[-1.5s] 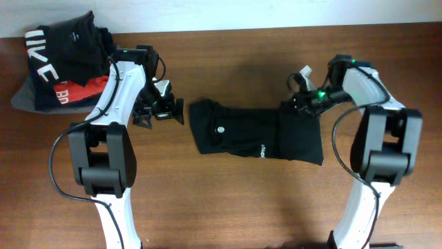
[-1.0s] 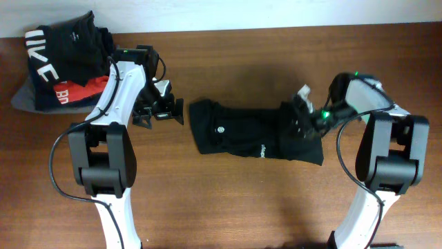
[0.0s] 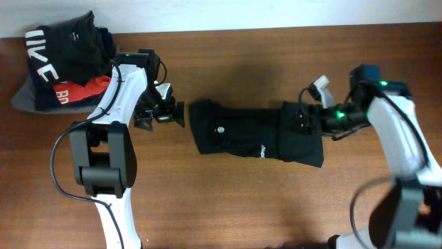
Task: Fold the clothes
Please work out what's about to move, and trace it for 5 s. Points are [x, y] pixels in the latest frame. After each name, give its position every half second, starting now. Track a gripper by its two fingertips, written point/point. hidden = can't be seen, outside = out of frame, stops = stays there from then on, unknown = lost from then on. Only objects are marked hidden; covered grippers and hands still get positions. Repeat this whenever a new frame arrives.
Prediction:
black garment with white logo: [257, 132] [258, 132] [258, 132] [262, 132] [264, 133] [252, 137] [218, 142] [197, 145] [206, 145] [211, 145] [213, 145]
robot's left gripper: [154, 128]/[184, 124] [171, 138]/[198, 133] [191, 136]/[213, 130] [209, 133]/[230, 127] [222, 135]/[227, 134] [215, 141]/[216, 140] [152, 145]/[154, 144] [144, 143]/[146, 143] [175, 135]/[178, 136] [199, 136]/[202, 137] [201, 145]/[205, 146]
robot's right gripper: [285, 127]/[301, 129] [287, 139]/[307, 140] [288, 142]/[308, 144] [288, 143]/[308, 144] [287, 148]/[308, 149] [288, 149]/[309, 149] [288, 149]/[309, 149] [288, 146]/[309, 146] [283, 158]/[304, 160] stops

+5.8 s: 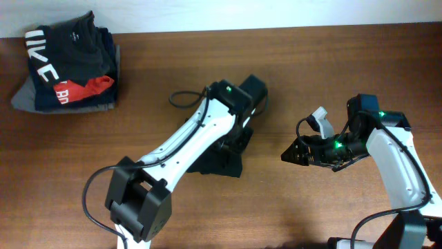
robot's left gripper: [223, 140]/[238, 146] [201, 110]/[237, 120] [131, 106]/[169, 100] [116, 109]/[154, 101] [115, 110]/[153, 103] [120, 116]/[156, 109] [115, 125]/[149, 115] [110, 131]/[144, 120] stops
robot's right gripper: [283, 158]/[304, 161] [284, 158]/[302, 160] [243, 139]/[243, 139] [214, 149]/[214, 149] [222, 158]/[222, 158] [223, 122]/[223, 122] [196, 137]/[196, 137] [192, 142]/[192, 142] [182, 112]/[183, 112] [191, 128]/[191, 128] [193, 118]/[193, 118]

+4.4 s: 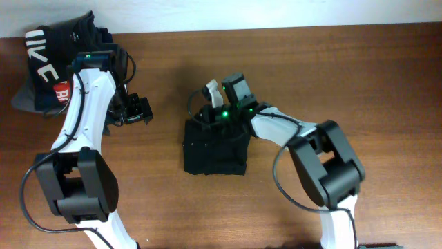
black garment with white logo: [216, 145] [216, 145] [216, 145] [216, 145] [216, 145] [216, 145] [216, 145] [218, 145] [224, 145] [229, 144] [219, 126]
robot's left gripper: [110, 132]/[144, 121] [110, 132]/[144, 121] [112, 136]/[145, 126] [112, 136]/[145, 126] [112, 137]/[146, 127] [147, 138]/[175, 130] [173, 156]/[194, 147] [180, 143]/[199, 136] [198, 142]/[218, 137] [213, 135]/[214, 135] [205, 119]/[208, 119]
robot's right gripper: [189, 124]/[189, 124] [192, 126]/[192, 126] [193, 123]/[193, 123] [193, 158]/[193, 158] [198, 158]/[203, 157] [224, 133]/[256, 122] [231, 134]/[265, 122] [232, 135]/[266, 123] [233, 137]/[267, 125] [236, 140]/[270, 128] [241, 144]/[276, 132]

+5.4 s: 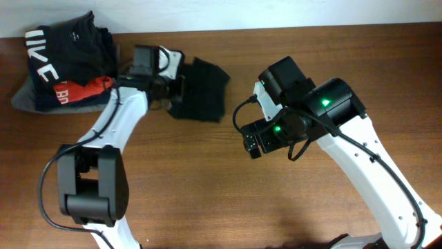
black garment with white logo: [198, 91] [147, 61] [108, 43] [82, 43] [71, 45] [69, 47] [67, 48] [67, 48] [70, 50] stops
robot's left gripper: [181, 81]/[184, 82] [133, 52]/[137, 52] [88, 36]/[92, 36] [44, 35]/[49, 34] [38, 39]/[45, 38] [5, 56]/[40, 46] outside [13, 0]/[13, 0] [64, 30]/[66, 30] [43, 7]/[46, 7] [37, 37]/[46, 34]
robot's right gripper: [246, 146]/[282, 134] [247, 146]/[282, 134] [249, 149]/[284, 137] [252, 155]/[288, 142] [252, 155]/[288, 143] [254, 158]/[290, 146] [254, 158]/[291, 147] [255, 159]/[291, 147] [258, 164]/[294, 152] stops

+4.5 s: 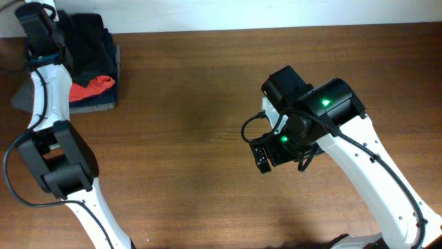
robot's left gripper: [43, 7]/[46, 7] [37, 37]/[46, 34] [11, 31]/[47, 19] outside [69, 101]/[127, 112] [105, 178]/[156, 201] [146, 166]/[180, 186] [145, 164]/[179, 182] stops
robot's right gripper: [259, 165]/[295, 153] [259, 166]/[296, 154] [259, 165]/[296, 154] [260, 163]/[297, 151] [274, 173]/[314, 161] [345, 223]/[386, 207] [351, 225]/[385, 217] [358, 204]/[394, 206] [359, 203]/[396, 205] [358, 203]/[395, 207] [344, 168]/[385, 174]

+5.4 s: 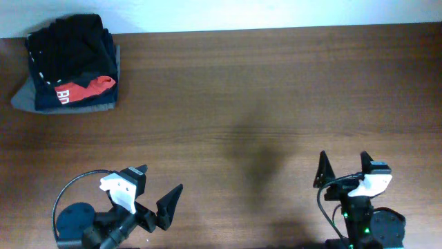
robot's left gripper: [145, 164]/[179, 182] [145, 164]/[179, 182] [145, 164]/[179, 182] [145, 164]/[179, 182] [145, 164]/[179, 182] [145, 164]/[179, 182] [145, 164]/[179, 182] [138, 167]/[174, 183] [131, 154]/[168, 165] [125, 152]/[162, 158] [114, 157]/[151, 157]
robot's right gripper: [324, 151]/[362, 152] [318, 144]/[356, 141] [313, 146]/[349, 143] [302, 155]/[338, 147] [307, 153]/[344, 148] stops

